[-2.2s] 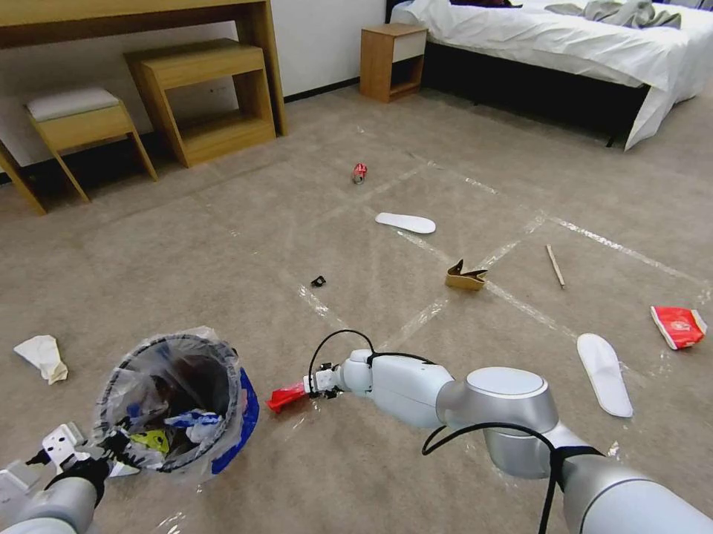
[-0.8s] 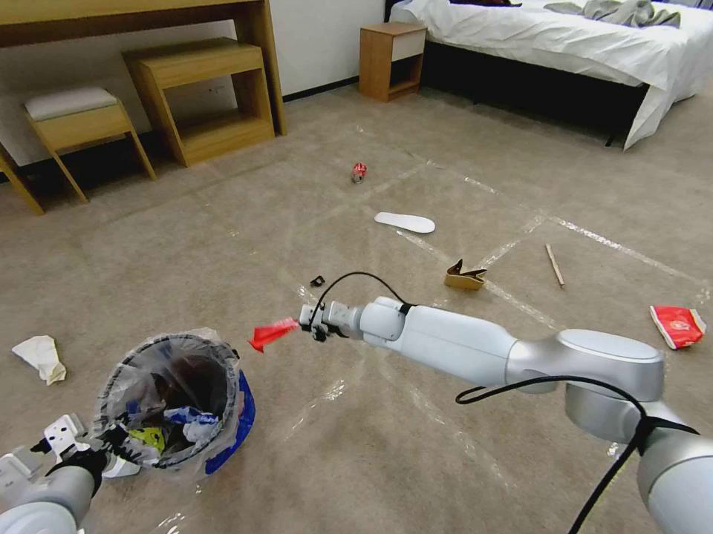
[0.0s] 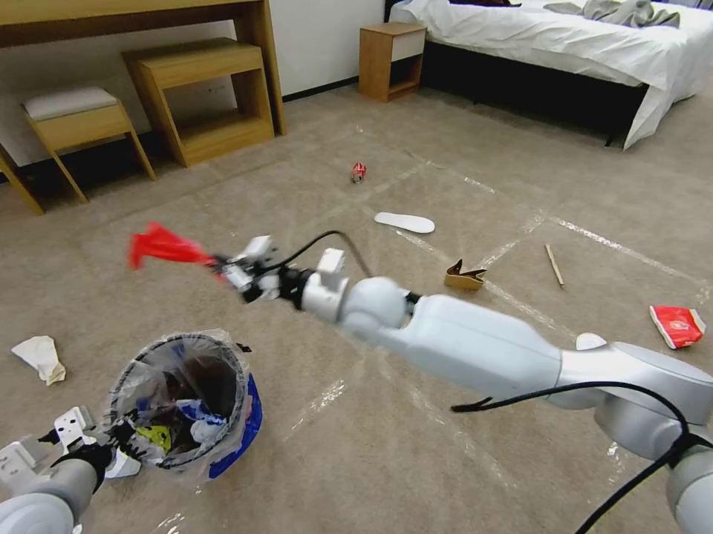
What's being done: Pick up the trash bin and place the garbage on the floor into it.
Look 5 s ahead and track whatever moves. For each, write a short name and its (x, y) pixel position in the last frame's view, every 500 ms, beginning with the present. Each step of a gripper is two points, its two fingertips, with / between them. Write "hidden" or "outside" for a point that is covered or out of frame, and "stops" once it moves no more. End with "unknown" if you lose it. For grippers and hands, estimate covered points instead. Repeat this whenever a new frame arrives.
blue trash bin with plastic liner: (184, 403) (184, 400) (184, 399) (184, 397) (184, 394) (184, 392) (185, 393) (183, 394) (177, 389) (166, 382) (152, 383)
red plastic wrapper: (174, 249) (61, 315) (74, 349) (98, 364) (123, 378) (145, 392) (158, 403) (161, 406) (156, 401) (147, 395) (133, 397)
robot's left gripper: (135, 414)/(135, 413) (134, 411)/(135, 410) (135, 409)/(136, 409) (137, 406)/(138, 405) (136, 402)/(137, 402) (135, 402)/(136, 402) (135, 405)/(135, 405) (133, 404)/(134, 404) (127, 402)/(128, 401) (114, 393)/(114, 392) (98, 394)/(99, 393)
robot's right gripper: (201, 258)/(201, 258) (99, 323)/(99, 323) (105, 356)/(104, 356) (134, 365)/(134, 365) (147, 377)/(147, 377) (156, 368)/(135, 395) (169, 354)/(131, 404) (170, 287)/(125, 330) (235, 141)/(183, 164) (513, 84)/(461, 88) (627, 175)/(557, 176)

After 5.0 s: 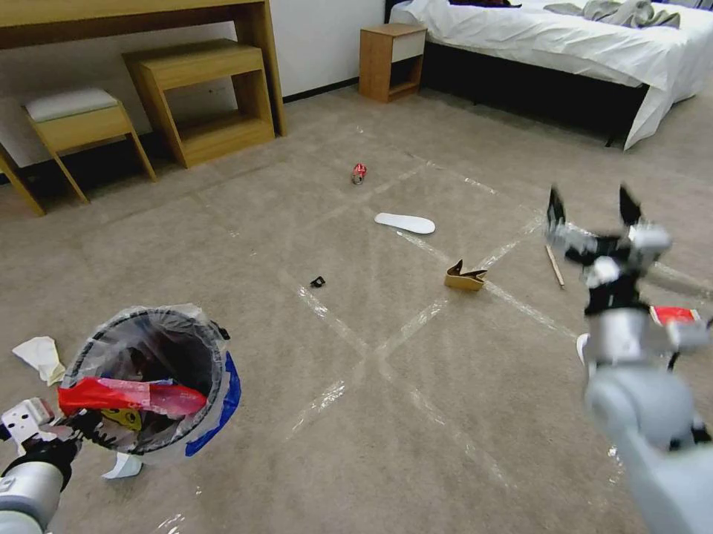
brown paper bag: (465, 278) (465, 279) (466, 284) (473, 311) (482, 340) (488, 355) (494, 372) (501, 389) (505, 402) stops
small black plastic piece: (319, 281) (318, 283) (317, 288) (313, 314) (310, 343) (308, 359) (308, 376) (306, 392) (304, 405) stops
robot's right gripper: (627, 175)/(557, 176) (604, 262)/(539, 262) (597, 272)/(532, 271) (596, 270)/(530, 268) (586, 270)/(522, 270) (579, 272)/(517, 271) (575, 274)/(513, 273) (571, 276)/(511, 275) (569, 275)/(510, 273) (595, 364)/(550, 332) (562, 446)/(525, 406)

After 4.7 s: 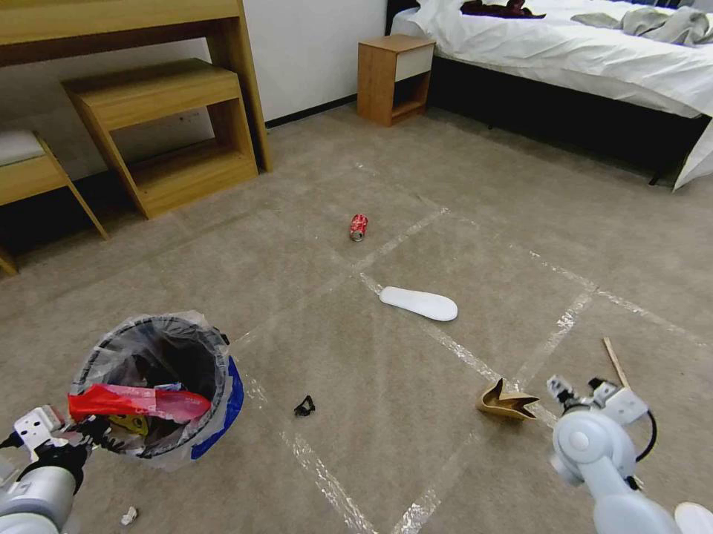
blue trash bin with plastic liner: (157, 389) (160, 392) (161, 396) (161, 400) (164, 404) (166, 410) (168, 412) (179, 407) (190, 402) (194, 398) (193, 395)
red plastic wrapper: (139, 404) (142, 407) (143, 411) (144, 415) (147, 419) (149, 424) (151, 427) (161, 420) (172, 412) (176, 407) (175, 404)
brown paper bag: (506, 404) (506, 404) (506, 404) (506, 404) (506, 404) (506, 404) (492, 388) (435, 330) (379, 272) (302, 266) (211, 295)
robot's left gripper: (104, 400)/(105, 400) (109, 404)/(109, 404) (106, 408)/(107, 408) (108, 413)/(108, 412) (114, 419)/(114, 418) (117, 424)/(117, 423) (113, 429)/(113, 428) (117, 419)/(118, 419) (129, 413)/(129, 412) (147, 401)/(148, 400) (147, 398)/(148, 398)
robot's right gripper: (603, 411)/(562, 372) (551, 452)/(515, 414) (511, 419)/(479, 387) (514, 423)/(482, 391) (507, 409)/(481, 381) (505, 410)/(494, 397) (502, 401)/(501, 401) (503, 295)/(503, 295) (396, 250)/(396, 250) (306, 303)/(306, 303) (212, 334)/(212, 334)

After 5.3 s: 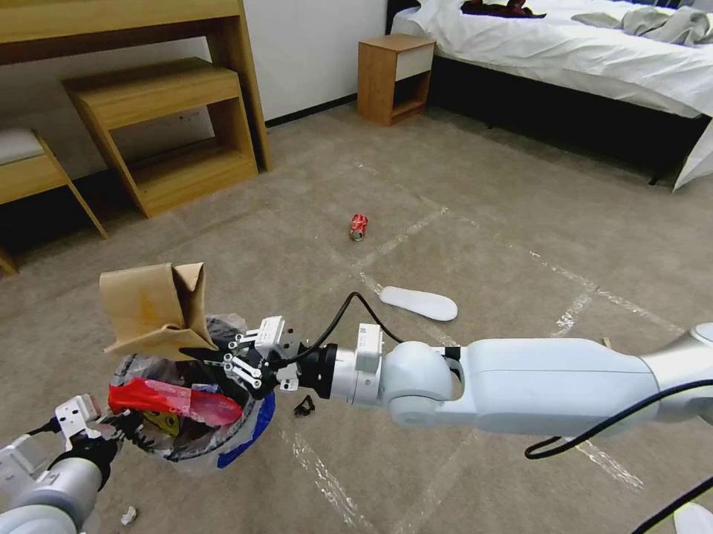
blue trash bin with plastic liner: (193, 394) (191, 389) (190, 388) (189, 387) (189, 389) (187, 392) (179, 397) (170, 402) (161, 409) stops
red plastic wrapper: (175, 402) (172, 398) (171, 398) (169, 399) (167, 402) (157, 402) (148, 406) (138, 412) (129, 419) stops
brown paper bag: (157, 311) (167, 332) (174, 345) (166, 356) (174, 374) (196, 394) (194, 403) (185, 410) (177, 416) stops
robot's left gripper: (142, 395)/(142, 394) (139, 390)/(139, 390) (138, 390)/(139, 390) (138, 391)/(138, 390) (139, 392)/(139, 392) (138, 394)/(139, 394) (133, 395)/(133, 394) (123, 401)/(124, 401) (111, 411)/(112, 411) (105, 418)/(105, 417) (106, 418)/(107, 417)
robot's right gripper: (190, 350)/(190, 350) (199, 363)/(199, 363) (204, 374)/(204, 374) (194, 383)/(194, 383) (199, 370)/(186, 397) (215, 352)/(185, 410) (225, 278)/(184, 329) (324, 141)/(277, 169) (414, 126)/(371, 140) (367, 214)/(326, 217) (361, 328)/(319, 336)

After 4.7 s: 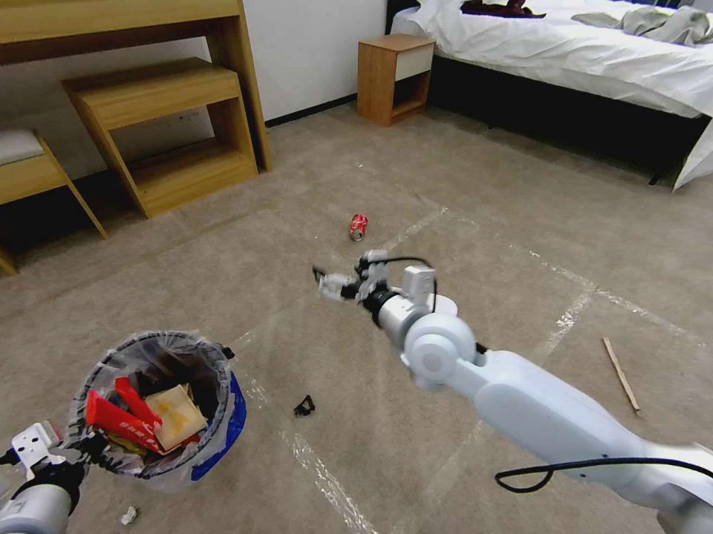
blue trash bin with plastic liner: (157, 409) (160, 409) (163, 408) (164, 409) (166, 411) (166, 412) (166, 413) (167, 412) (169, 412) stops
red plastic wrapper: (126, 419) (130, 419) (134, 418) (135, 420) (135, 422) (135, 424) (135, 425) (137, 425) (139, 424) stops
brown paper bag: (174, 417) (176, 417) (178, 416) (179, 418) (180, 419) (181, 421) (182, 421) (183, 420) (185, 419) stops
robot's left gripper: (104, 418)/(105, 418) (107, 419)/(108, 418) (111, 417)/(112, 416) (113, 419)/(114, 419) (114, 420)/(114, 419) (114, 423)/(114, 422) (115, 425)/(115, 425) (116, 424)/(116, 423) (119, 423)/(120, 423) stops
robot's right gripper: (357, 271)/(315, 271) (359, 358)/(317, 370) (346, 394)/(306, 408) (344, 402)/(306, 416) (340, 407)/(302, 422) (328, 415)/(292, 431) (318, 409)/(284, 422) (320, 404)/(289, 416) (309, 403)/(282, 414) (309, 405)/(289, 414) (299, 409)/(296, 411)

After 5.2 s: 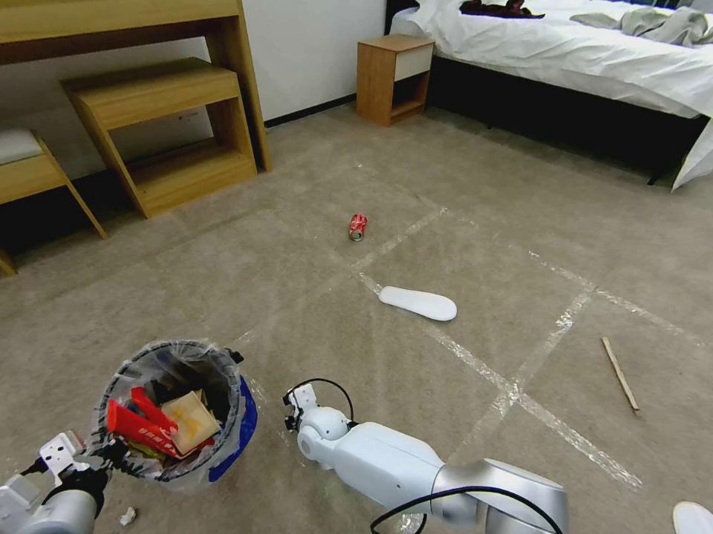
blue trash bin with plastic liner: (174, 415) (174, 413) (175, 413) (174, 413) (173, 414) (172, 415) (172, 415) (173, 415) (173, 413) (178, 408) (182, 402)
red plastic wrapper: (144, 426) (145, 425) (146, 425) (145, 426) (144, 426) (143, 427) (143, 427) (144, 427) (143, 426) (147, 418) (151, 411)
small black plastic piece: hidden (304, 407) (304, 407) (304, 407) (304, 407) (304, 407) (304, 407) (304, 407) (305, 402) (301, 337) (296, 273)
robot's left gripper: (124, 425)/(125, 425) (123, 424)/(123, 424) (126, 425)/(126, 425) (124, 426)/(124, 426) (122, 428)/(123, 427) (123, 427)/(123, 427) (123, 428)/(123, 427) (124, 427)/(125, 427) (124, 426)/(124, 426) (124, 419)/(124, 418) (126, 408)/(127, 408)
robot's right gripper: (297, 408)/(294, 410) (303, 391)/(303, 391) (306, 393)/(300, 396) (313, 388)/(288, 401) (316, 387)/(286, 402) (311, 389)/(290, 400) (313, 390)/(294, 400) (307, 395)/(304, 396) (308, 391)/(308, 391) (314, 356)/(314, 356) (319, 283)/(318, 283)

